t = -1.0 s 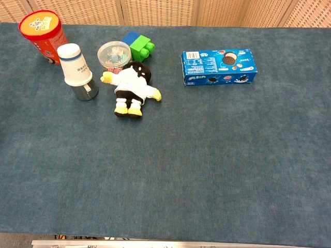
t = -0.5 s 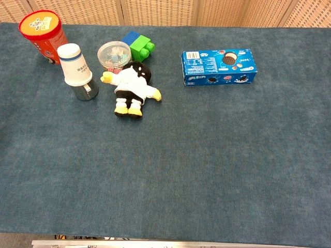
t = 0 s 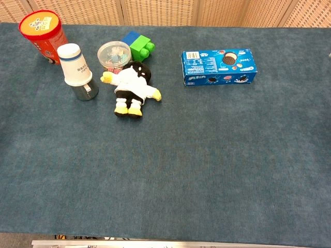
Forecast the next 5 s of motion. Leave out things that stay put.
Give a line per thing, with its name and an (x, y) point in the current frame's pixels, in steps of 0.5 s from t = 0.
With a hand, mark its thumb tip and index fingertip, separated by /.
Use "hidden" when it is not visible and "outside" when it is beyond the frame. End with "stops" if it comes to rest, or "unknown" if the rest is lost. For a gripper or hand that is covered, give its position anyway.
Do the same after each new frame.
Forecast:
five-fingered robot hand: outside (261, 117)/(233, 67) (192, 125)/(162, 74) (152, 121)/(127, 75) (138, 122)/(115, 80) (136, 128)/(111, 89) (130, 123)/(101, 81) (128, 128)/(100, 91) (141, 126)/(110, 90) (126, 124)/(97, 87) (138, 126)/(109, 90)

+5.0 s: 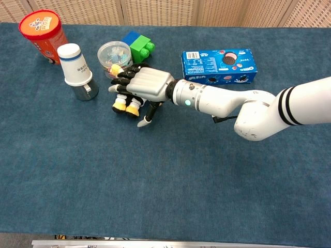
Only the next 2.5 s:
five-fingered robot hand: (138, 126)/(109, 90) (124, 118)/(101, 79) (119, 120)/(105, 84) (137, 106)/(120, 64) (233, 88)/(213, 33) outside

